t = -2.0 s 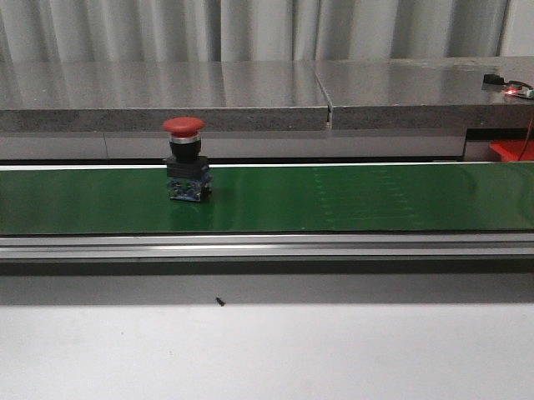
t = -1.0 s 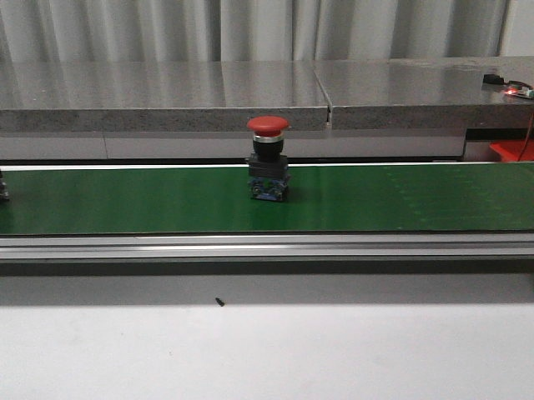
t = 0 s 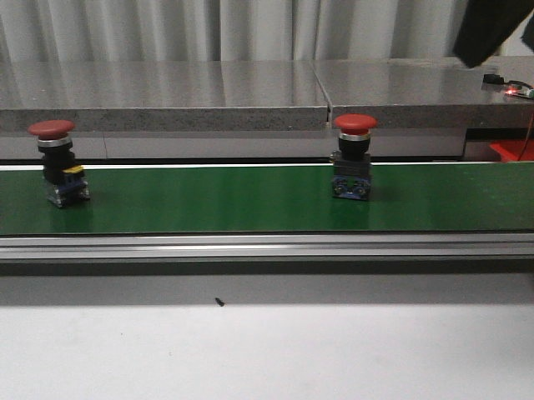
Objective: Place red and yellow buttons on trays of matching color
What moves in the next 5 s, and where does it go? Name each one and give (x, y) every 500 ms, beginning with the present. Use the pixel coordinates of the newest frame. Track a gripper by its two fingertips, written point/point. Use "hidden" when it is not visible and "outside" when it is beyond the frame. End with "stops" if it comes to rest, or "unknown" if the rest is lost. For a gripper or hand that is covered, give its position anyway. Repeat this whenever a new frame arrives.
red push button: (353, 157) (393, 156) (435, 130) (532, 48) hidden hidden hidden hidden hidden hidden hidden
red push button with yellow tab: (60, 163) (102, 162) (142, 162) (183, 162) (226, 161) (266, 161) (308, 160) (350, 159) (390, 159) (436, 158) (472, 157)
robot's right gripper: (479, 44)/(532, 41) (392, 117)/(438, 109) (393, 123)/(421, 118) outside outside outside outside outside outside (453, 104)/(491, 109) (439, 145)/(464, 146)

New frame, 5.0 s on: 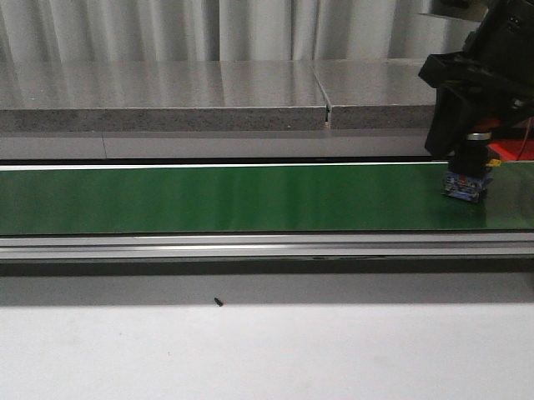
robot's right gripper: (439, 145)/(464, 146) outside outside outside outside outside outside outside outside outside outside

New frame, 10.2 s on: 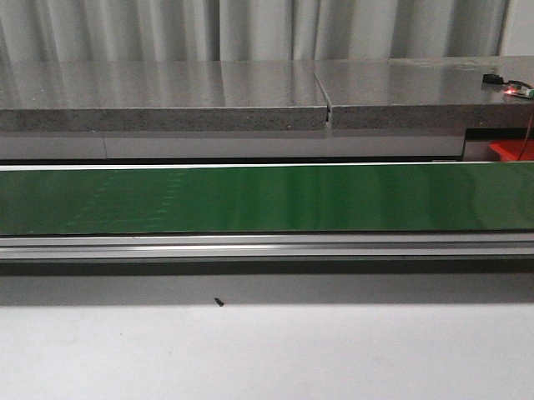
yellow push button: hidden hidden hidden (6, 174) (29, 166) (69, 166) (111, 165) (153, 164) (194, 164) (237, 164) (279, 163)

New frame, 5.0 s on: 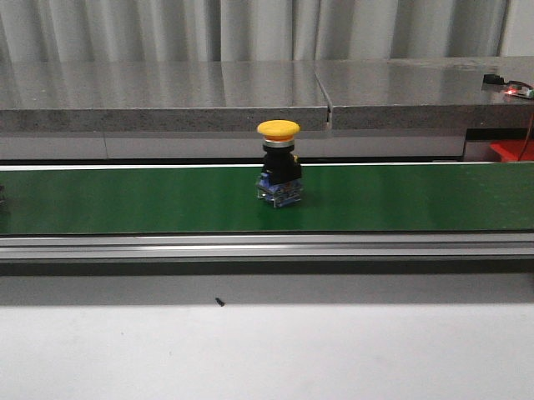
yellow push button: (279, 163) (321, 163) (363, 162) (406, 162) (455, 130) hidden hidden hidden hidden hidden hidden
yellow push button: (1, 192) (26, 181) (52, 170) (90, 167) (134, 167) (179, 167) (222, 166) (264, 165) (306, 165) (348, 164) (393, 163)
robot's right gripper: outside outside (525, 31)/outside (399, 116)/(452, 118) (409, 124)/(438, 125) outside outside outside outside outside (521, 131)/outside

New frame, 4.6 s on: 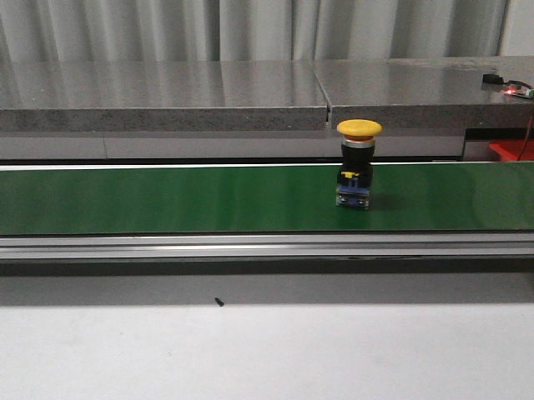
yellow push button: (357, 164) (402, 163) (446, 162) (466, 160) hidden hidden hidden hidden hidden hidden hidden
robot's right gripper: outside (502, 137)/outside (438, 138)/(474, 141) (444, 136)/(474, 139) outside outside outside outside outside outside outside

